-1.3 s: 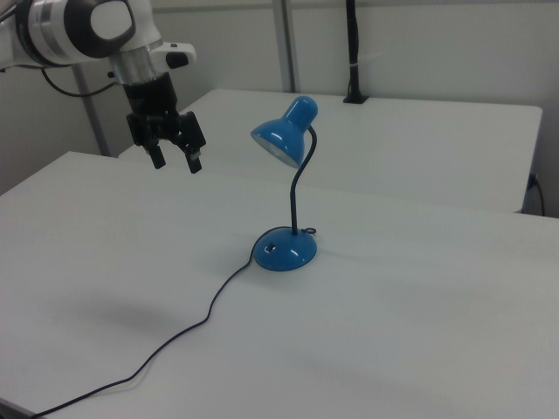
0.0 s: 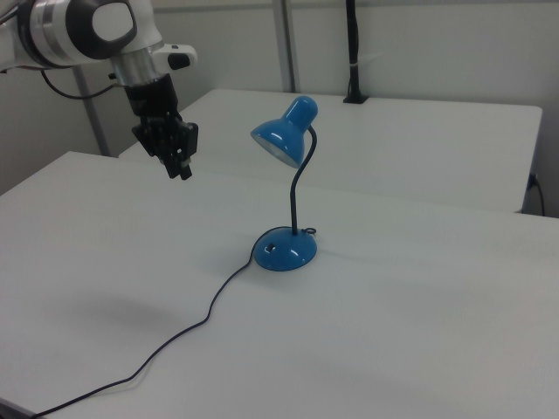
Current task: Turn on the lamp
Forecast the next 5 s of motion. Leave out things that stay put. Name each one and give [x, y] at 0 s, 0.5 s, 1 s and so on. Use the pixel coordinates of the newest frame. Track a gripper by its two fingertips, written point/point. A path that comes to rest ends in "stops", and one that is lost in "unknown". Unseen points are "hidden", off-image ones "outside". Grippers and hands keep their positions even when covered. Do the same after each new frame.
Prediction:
gripper: [189, 177]/[176, 176] [183, 178]/[183, 178] [183, 179]/[183, 179] [193, 198]/[192, 198] [208, 221]/[207, 221] [229, 229]/[228, 228] [252, 242]/[252, 242] [260, 243]/[260, 243] [267, 241]/[267, 241] [270, 243]/[270, 243] [273, 243]/[273, 243]

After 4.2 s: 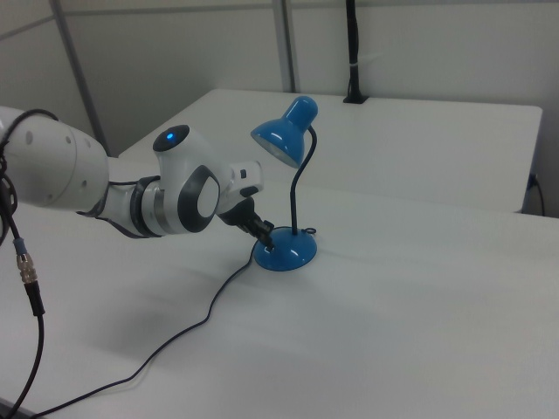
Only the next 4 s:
gripper: [269, 242]/[269, 242] [272, 243]/[272, 243] [274, 243]/[274, 243] [284, 242]/[284, 242] [259, 247]/[257, 246] [218, 235]/[215, 235] [201, 206]/[189, 204] [186, 186]/[155, 181] [182, 180]/[149, 176]

